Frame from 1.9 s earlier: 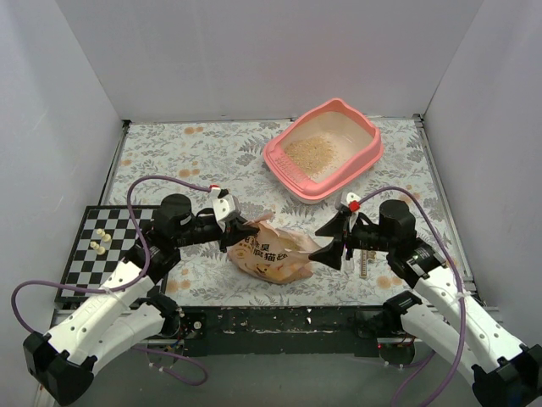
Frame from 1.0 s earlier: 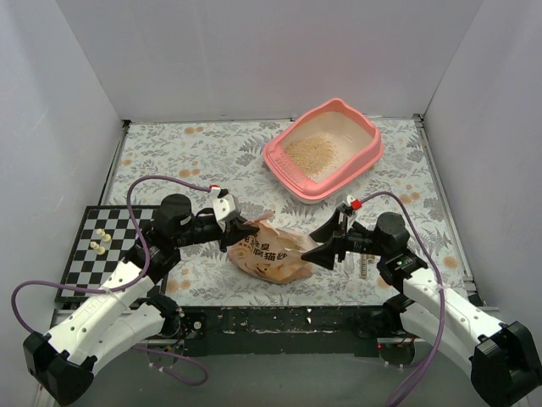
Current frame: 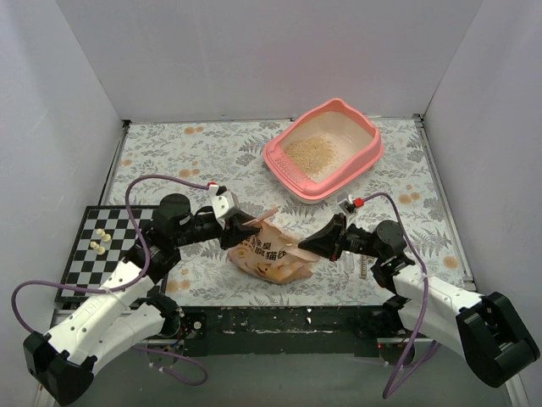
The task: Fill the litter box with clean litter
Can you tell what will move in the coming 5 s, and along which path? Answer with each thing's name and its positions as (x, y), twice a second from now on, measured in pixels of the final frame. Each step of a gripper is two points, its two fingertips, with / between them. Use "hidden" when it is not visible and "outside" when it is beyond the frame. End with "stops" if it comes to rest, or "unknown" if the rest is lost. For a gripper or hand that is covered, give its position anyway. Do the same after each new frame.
peach cat litter bag: (272, 252) (270, 251) (269, 250) (268, 248) (269, 240) (278, 224) (278, 232) stops
robot's left gripper: (256, 219)/(260, 228) (229, 206)/(244, 222) (243, 220)/(251, 235) (252, 231)/(253, 233) (249, 220)/(250, 221) (254, 209)/(255, 210) (252, 231)/(253, 232) (249, 232)/(250, 232) (246, 235)/(248, 235) (246, 235)/(248, 235) (247, 230)/(249, 230)
robot's right gripper: (298, 242)/(298, 242) (300, 243)/(300, 243) (300, 247)/(300, 247) (300, 250)/(300, 250) (294, 227)/(294, 227) (309, 208)/(309, 208) (314, 237)/(314, 237) (318, 241)/(318, 241) (292, 232)/(298, 222) (276, 247)/(279, 233) (285, 240)/(285, 240)

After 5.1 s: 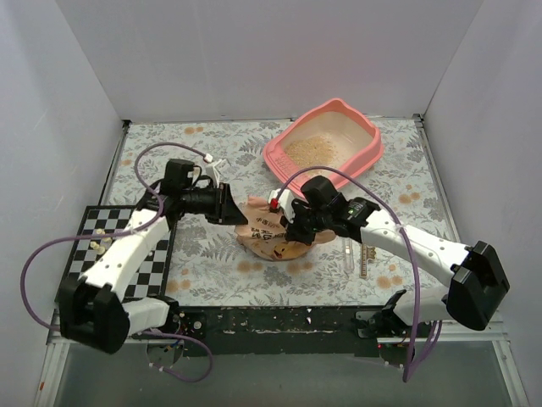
peach cat litter bag: (279, 231) (285, 227) (286, 229) (287, 230) (283, 235) (275, 240) (273, 240) (272, 242) (270, 245) (271, 245) (275, 247)
robot's left gripper: (244, 220)/(248, 221) (266, 217)/(269, 231) (272, 219)/(278, 237) (268, 233)/(269, 236) (263, 233)/(264, 235) (255, 235)/(256, 237) (255, 235)/(256, 237) (253, 236)/(255, 238) (249, 241)/(250, 243) (252, 235)/(253, 237) (253, 236)/(255, 238)
robot's right gripper: (286, 238)/(286, 238) (288, 235)/(288, 235) (287, 237)/(287, 237) (288, 237)/(288, 237) (285, 237)/(285, 237) (293, 245)/(297, 222) (301, 246)/(303, 221) (300, 250)/(300, 229) (298, 242)/(298, 242) (304, 241)/(304, 241) (316, 227)/(330, 209)

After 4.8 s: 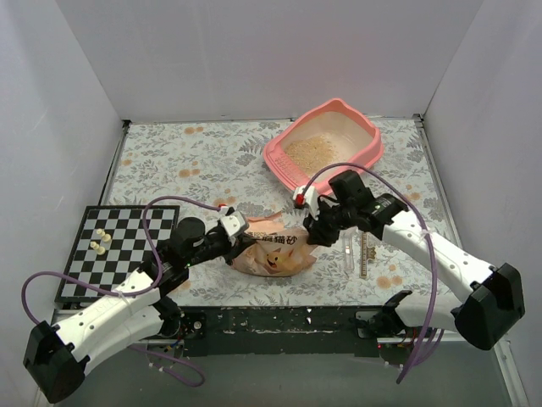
long striped bag clip: (365, 254) (365, 254) (365, 254) (365, 252) (371, 234) (366, 191) (328, 163) (300, 173) (291, 180) (286, 187) (284, 189)
robot's left gripper: (253, 237)/(254, 239) (254, 236)/(255, 238) (253, 236)/(254, 238) (253, 236)/(254, 238) (251, 231)/(258, 240) (270, 169)/(282, 183) (280, 151)/(285, 152) (284, 147)/(286, 149) (284, 151)/(284, 152) (284, 156)/(284, 157) (283, 158)/(283, 159)
robot's right gripper: (307, 241)/(309, 233) (354, 213)/(376, 213) (372, 243)/(385, 251) (369, 254)/(374, 257) (378, 246)/(378, 246) (371, 194)/(371, 194) (333, 162)/(333, 162) (307, 175)/(307, 175) (295, 180)/(295, 180) (292, 183)/(302, 176) (289, 182)/(295, 175)

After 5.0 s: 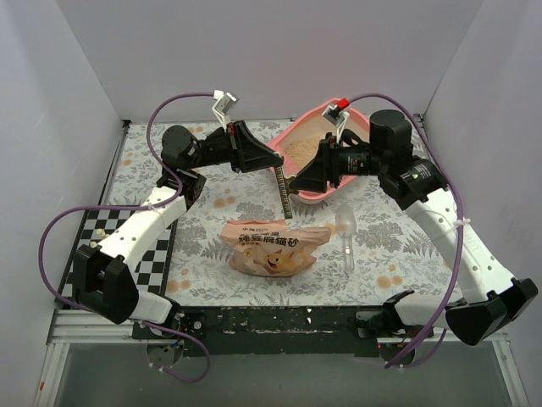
long striped bag clip: (284, 189) (283, 188) (309, 174) (307, 189) (294, 204) (280, 218) (273, 225) (272, 223) (271, 222) (279, 235) (284, 243)
robot's left gripper: (283, 158)/(283, 159) (282, 157)/(281, 164) (256, 200)/(262, 214) (251, 226)/(258, 238) (255, 233)/(257, 237) (257, 236)/(258, 238) stops
robot's right gripper: (288, 184)/(294, 177) (289, 185)/(289, 185) (317, 171)/(317, 171) (314, 189)/(314, 189) (301, 197)/(301, 197) (283, 218)/(283, 218) (277, 223)/(277, 223) (276, 218)/(276, 218) (274, 219)/(274, 219) (286, 239)/(286, 239) (291, 242)/(291, 242)

